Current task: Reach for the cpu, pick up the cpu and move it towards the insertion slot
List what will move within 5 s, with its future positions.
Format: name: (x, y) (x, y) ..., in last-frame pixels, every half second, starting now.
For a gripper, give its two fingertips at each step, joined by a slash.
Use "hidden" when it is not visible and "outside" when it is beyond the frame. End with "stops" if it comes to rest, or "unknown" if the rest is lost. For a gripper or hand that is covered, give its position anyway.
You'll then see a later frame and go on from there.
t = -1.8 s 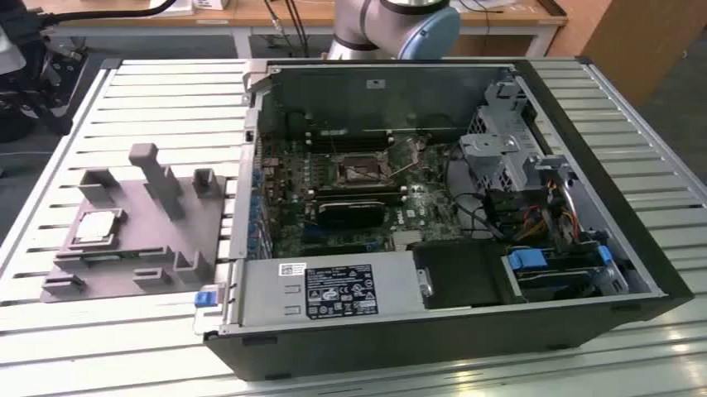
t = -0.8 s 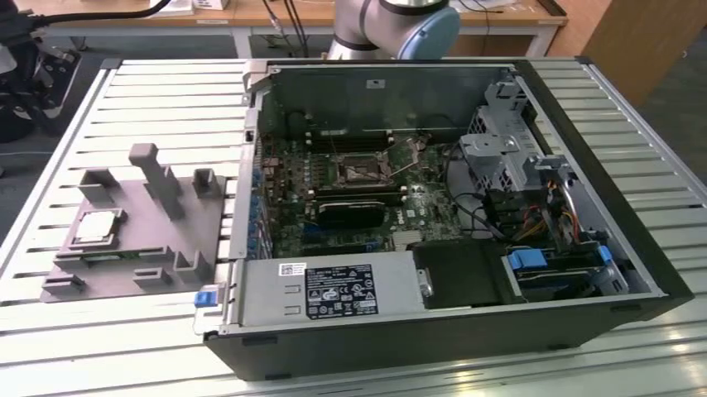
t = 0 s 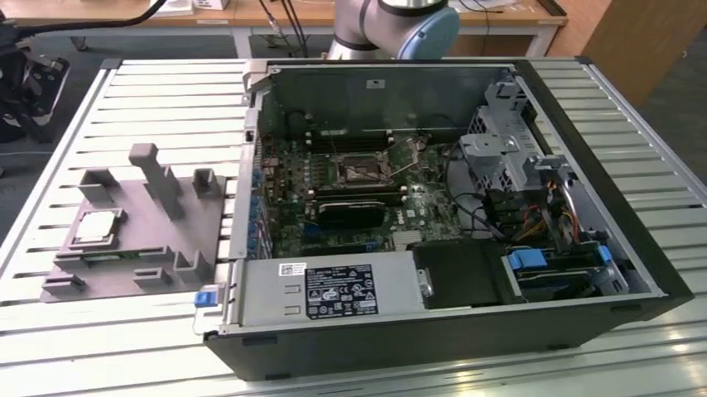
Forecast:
gripper: (59, 138)/(58, 138) (56, 146)/(55, 146) (64, 155)/(51, 156) (76, 161)/(43, 163) (86, 165)/(35, 167) (91, 169)/(36, 172) (92, 175)/(37, 178) (95, 180)/(41, 182) (98, 184)/(45, 187) (101, 189)/(48, 192) (104, 194)/(52, 197)

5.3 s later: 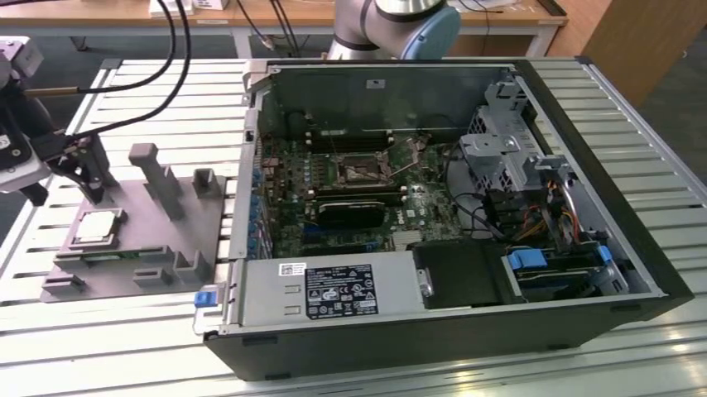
gripper: (106, 197)/(55, 200) (109, 201)/(59, 204) (112, 205)/(62, 208) (115, 207)/(64, 211) (118, 209)/(65, 212) (120, 213)/(67, 216) (121, 216)/(69, 219) (123, 219)/(71, 222) (124, 221)/(73, 224) stops

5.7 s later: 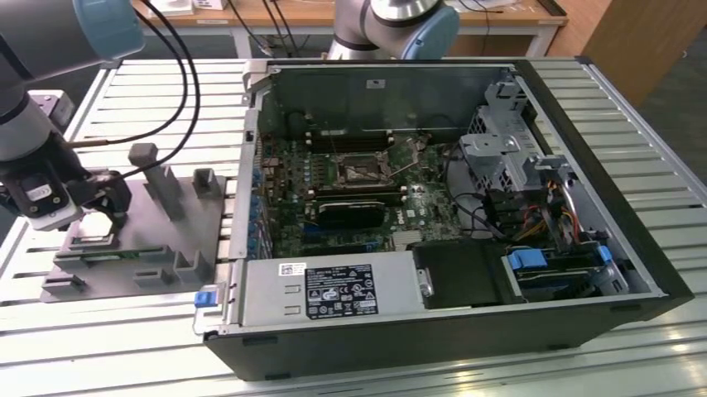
silver square CPU: (96, 227) (96, 227) (96, 227) (96, 227) (96, 227) (94, 224) (89, 218) (80, 208) (71, 198) (63, 189) (55, 180)
gripper: (127, 223)/(77, 225) (128, 223)/(79, 225) (129, 225)/(80, 226) (127, 227)/(84, 228) (124, 227)/(89, 228) (122, 226)/(90, 227) (117, 219)/(84, 221) (110, 210)/(76, 211) (102, 200)/(66, 201) (94, 191)/(57, 192) (88, 183)/(50, 184)

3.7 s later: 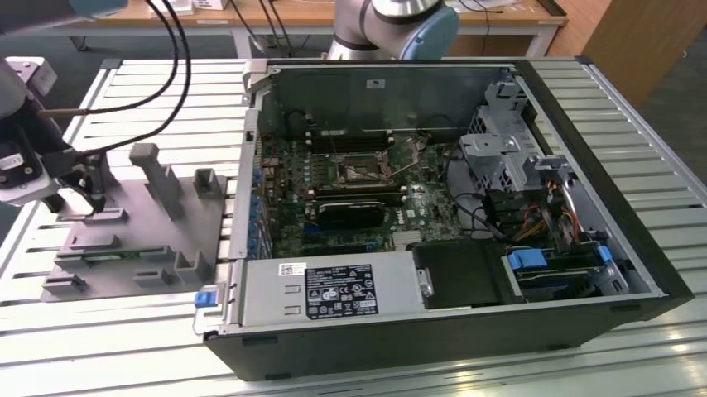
silver square CPU: (76, 204) (68, 195) (60, 186) (52, 176) (43, 166) (34, 155) (24, 144) (13, 133) (7, 125) (12, 124) (21, 125)
gripper: (107, 207)/(72, 208) (99, 197)/(62, 198) (92, 188)/(54, 189) (85, 179)/(46, 180) (78, 170)/(38, 170) (71, 160)/(30, 160) (62, 148)/(19, 148) (53, 136)/(8, 136) (48, 129)/(2, 129) (52, 129)/(7, 129) (60, 129)/(16, 129)

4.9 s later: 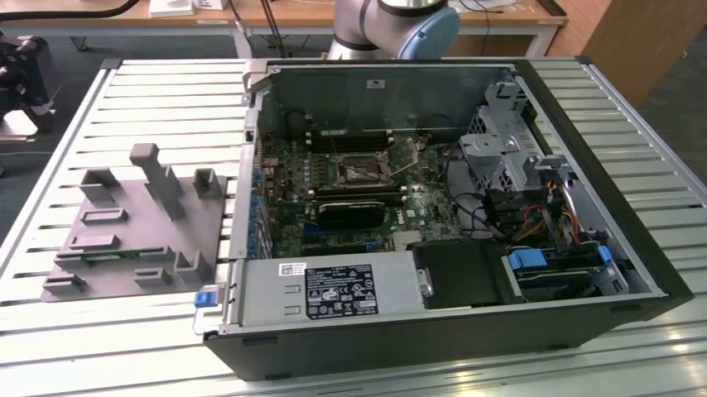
silver square CPU: (18, 125) (37, 124) (56, 124) (69, 122) (76, 119) (96, 118) (117, 117) (137, 117) (156, 117) (176, 117) (196, 117)
gripper: (58, 129)/(13, 129) (71, 129)/(27, 129) (95, 129)/(52, 129) (106, 126)/(62, 126) (113, 124)/(70, 123) (132, 124)/(89, 123) (152, 123)/(109, 123) (171, 123)/(130, 123) (190, 123)/(149, 123) (208, 123)/(168, 122) (227, 123)/(187, 122)

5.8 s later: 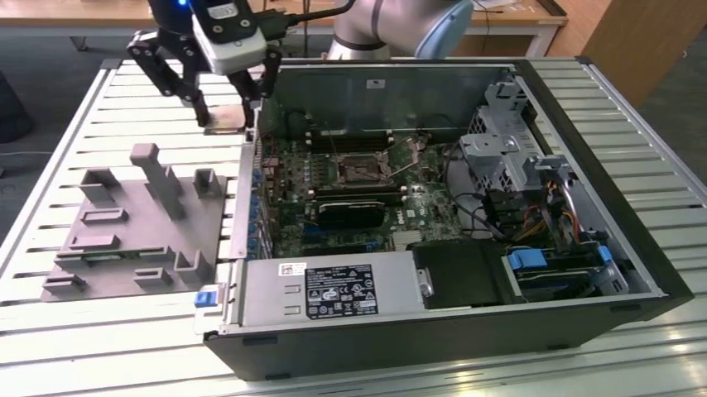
silver square CPU: (225, 118) (244, 117) (257, 116) (268, 114) (284, 112) (299, 111) (314, 109) (329, 108) (344, 107) (357, 106) (365, 105)
gripper: (256, 123)/(217, 122) (274, 123)/(235, 122) (287, 121)/(249, 121) (296, 118)/(259, 117) (310, 116)/(273, 116) (324, 115)/(288, 115) (338, 114)/(303, 113) (352, 113)/(317, 112) (365, 111)/(331, 111) (379, 110)/(344, 110) (389, 109)/(355, 108)

